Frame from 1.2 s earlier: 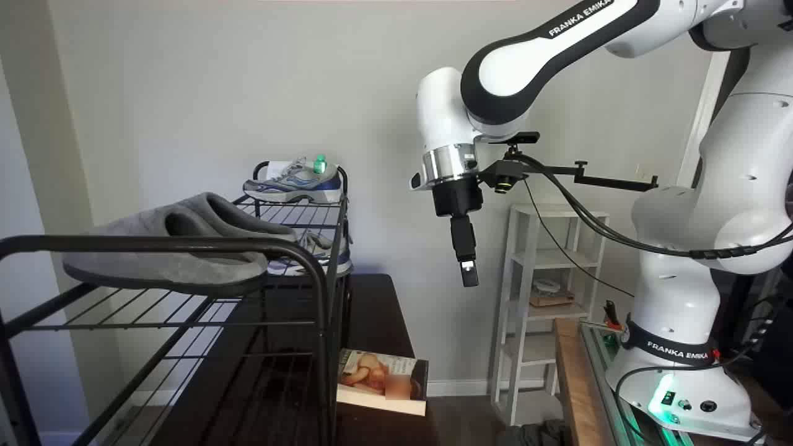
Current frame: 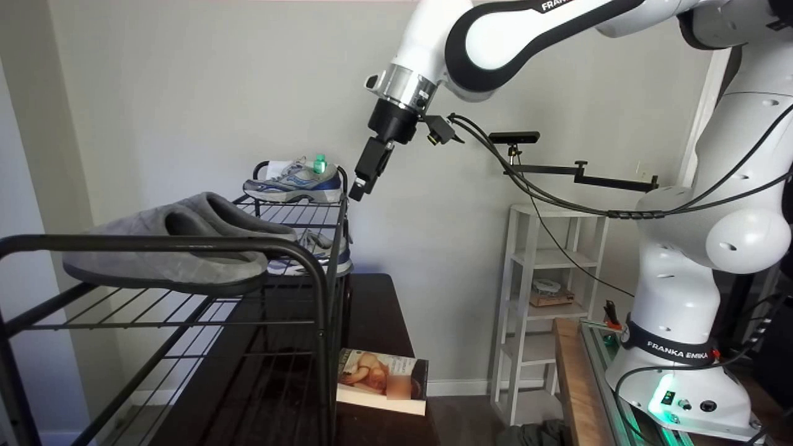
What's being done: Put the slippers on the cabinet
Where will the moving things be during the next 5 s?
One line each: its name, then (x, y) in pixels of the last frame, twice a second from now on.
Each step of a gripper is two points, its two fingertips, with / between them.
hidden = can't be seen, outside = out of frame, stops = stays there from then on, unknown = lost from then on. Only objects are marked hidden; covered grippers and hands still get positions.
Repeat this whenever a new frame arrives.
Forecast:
gray slipper: (167, 251) (167, 251) (167, 251) (167, 251) (167, 251) (167, 251) (173, 245) (185, 237) (201, 158) (311, 171) (435, 199)
gray slipper: (208, 227) (208, 227) (208, 227) (208, 227) (208, 227) (208, 227) (208, 228) (215, 222) (228, 153) (324, 165) (434, 190)
gripper: (365, 193)/(354, 199) (315, 178)/(300, 182) (306, 182)/(289, 187) (276, 188)/(255, 194) (240, 209)/(215, 219) (209, 225)/(178, 243) (203, 233)/(182, 245) (203, 231)/(198, 234) (214, 159)/(211, 160) (348, 179)/(348, 180) (470, 192)/(470, 193)

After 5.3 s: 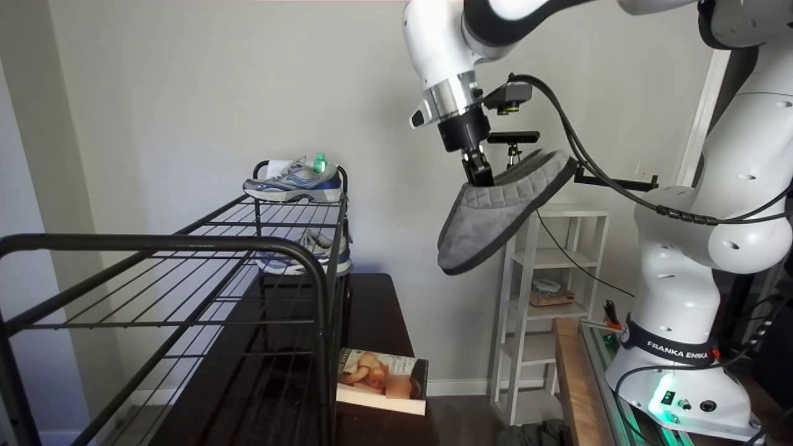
gray slipper: (502, 214) (499, 239) (497, 263) (484, 280) (460, 292) (447, 300) (443, 307) (423, 313) (406, 319) (391, 319) (381, 323)
gray slipper: (493, 203) (490, 222) (487, 241) (476, 255) (453, 267) (434, 278) (431, 285) (415, 289) (399, 295) (385, 297) (376, 302)
gripper: (489, 215)/(490, 217) (502, 264)/(503, 266) (485, 261)/(486, 263) (479, 265)/(479, 267) (451, 280)/(451, 283) (436, 289)/(438, 291) (434, 295)/(436, 297) (414, 298)/(415, 300) (402, 313)/(403, 315) (382, 302)/(383, 304) (366, 305)/(366, 307)

